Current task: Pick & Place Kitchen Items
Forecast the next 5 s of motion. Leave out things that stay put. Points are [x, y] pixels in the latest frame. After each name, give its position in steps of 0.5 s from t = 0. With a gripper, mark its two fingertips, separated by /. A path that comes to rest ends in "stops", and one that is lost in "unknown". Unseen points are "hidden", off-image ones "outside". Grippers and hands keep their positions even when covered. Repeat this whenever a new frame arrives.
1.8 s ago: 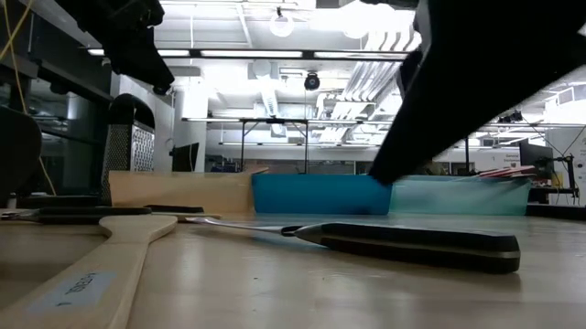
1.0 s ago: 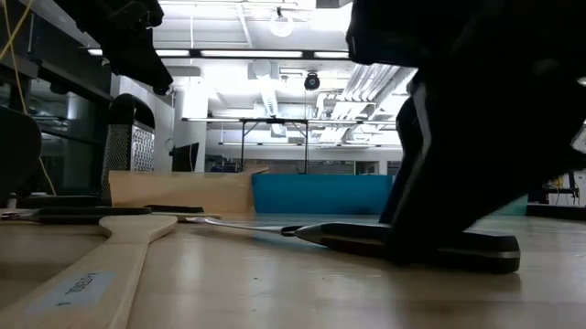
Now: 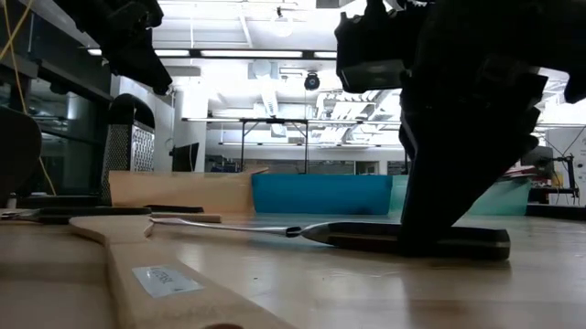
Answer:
black-handled knife: [352, 235] [370, 194] [376, 116] [339, 61] [331, 79] [329, 115] [335, 144] [332, 157] [330, 170] [328, 183] [326, 196]
robot's right gripper: [432, 266]/[429, 260] [422, 207]/[420, 204] [392, 125]/[396, 123] [354, 73]/[362, 72] [350, 99]/[357, 95] [354, 125]/[358, 120] [362, 151]/[364, 145] [356, 163]/[359, 160] [354, 170]/[357, 168] [350, 173]/[353, 171] [346, 182]/[349, 181]

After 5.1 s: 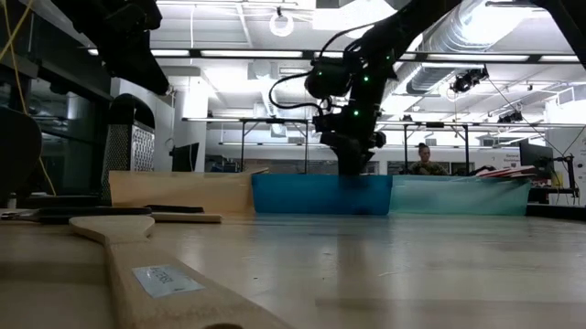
robot's left gripper: [164, 91]/[168, 85] [164, 91]/[168, 85] [162, 93]/[165, 87] [161, 93]/[165, 87] [157, 96]/[160, 91] [151, 100]/[152, 92] [141, 105]/[142, 96] [135, 107]/[135, 96] [100, 95]/[84, 75] [25, 96]/outside outside
robot's right gripper: [344, 184]/[348, 183] [347, 190]/[351, 189] [346, 190]/[354, 189] [341, 168]/[352, 168] [344, 121]/[354, 125] [351, 99]/[359, 106] [357, 85]/[359, 93] [357, 68]/[356, 85] [361, 51]/[357, 71] stops

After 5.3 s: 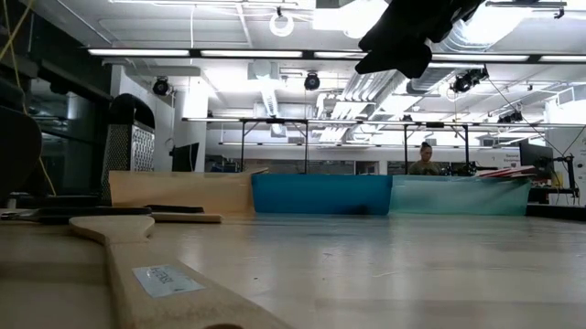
black spatula with metal neck: [16, 154] [16, 154] [16, 154] [16, 152] [15, 151] [40, 60] [85, 28] [169, 50] [234, 89] [251, 102] [290, 78]
robot's left gripper: outside outside outside outside outside outside outside [143, 82]/[132, 85] [180, 115]/[175, 119] [199, 123]/[197, 126] [235, 100]/[234, 102]
robot's right gripper: [362, 48]/[358, 69] [365, 45]/[361, 68] [368, 43]/[363, 66] [368, 43]/[363, 66] [368, 43]/[363, 66] [368, 43]/[363, 66] [369, 44]/[364, 67] [372, 54]/[368, 73] [382, 52]/[380, 66] [384, 6]/[379, 23] outside

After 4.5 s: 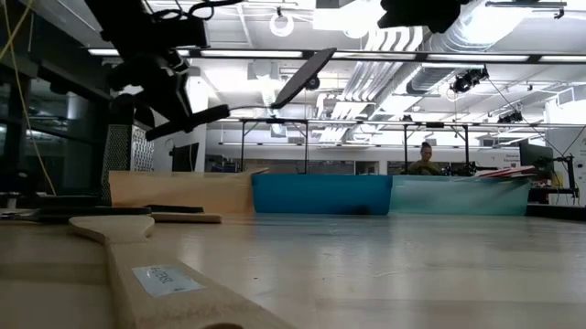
black spatula with metal neck: [248, 103] [287, 80] [292, 49] [289, 17] [285, 16] [289, 15] [302, 16] [315, 29] [336, 53] [334, 60] [333, 63]
robot's left gripper: [196, 124]/[194, 127] [232, 102]/[231, 103] [264, 60]/[265, 60] [296, 20]/[296, 16] [305, 5]/[303, 0] [304, 8]/[302, 4] [272, 45]/[273, 47] [270, 44]/[270, 49] [274, 72]/[273, 77] stops
robot's right gripper: [384, 8]/[379, 25] outside outside [361, 10]/[365, 21] outside outside outside outside outside [329, 39]/[333, 27] [332, 75]/[334, 65]

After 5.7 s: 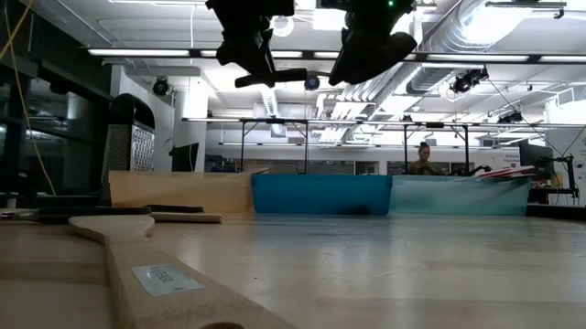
black spatula with metal neck: [331, 68] [329, 70] [342, 81] [372, 95] [422, 98] [448, 124] [446, 147] [441, 159] [450, 174] [454, 173] [459, 173]
robot's left gripper: [275, 76]/[274, 81] [275, 76]/[274, 82] [276, 74]/[275, 82] [252, 75]/[250, 84] [225, 98]/[223, 104] [214, 105]/[213, 106] [213, 114]/[212, 113] stops
robot's right gripper: [332, 85]/[332, 82] [331, 86]/[331, 84] [333, 89]/[334, 87] [377, 108]/[377, 105] [431, 101]/[432, 99] [459, 131]/[459, 128] [453, 154]/[453, 152] [447, 163]/[447, 161] [457, 181]/[457, 179] [450, 183]/[451, 181] [453, 180]/[454, 176]

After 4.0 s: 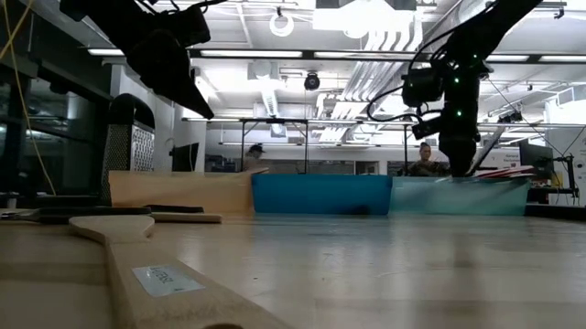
black spatula with metal neck: [450, 174] [454, 173] [459, 173] stops
robot's left gripper: [213, 114]/[212, 113] [213, 114]/[212, 112] [213, 114]/[212, 112] [213, 114]/[212, 112] [212, 115]/[211, 113] [208, 118]/[207, 117] [205, 121]/[201, 119] [190, 119]/[173, 111] [194, 111]/[165, 101] [181, 106]/[140, 103] [179, 113]/[136, 110]
robot's right gripper: [457, 181]/[457, 179] [450, 183]/[451, 181] [453, 180]/[454, 176] [440, 176]/[440, 168] [429, 167]/[430, 157] [417, 149]/[421, 141] [405, 116]/[412, 116] [402, 101]/[406, 107] [407, 82]/[409, 92] [413, 62]/[414, 75] [411, 55]/[412, 70]

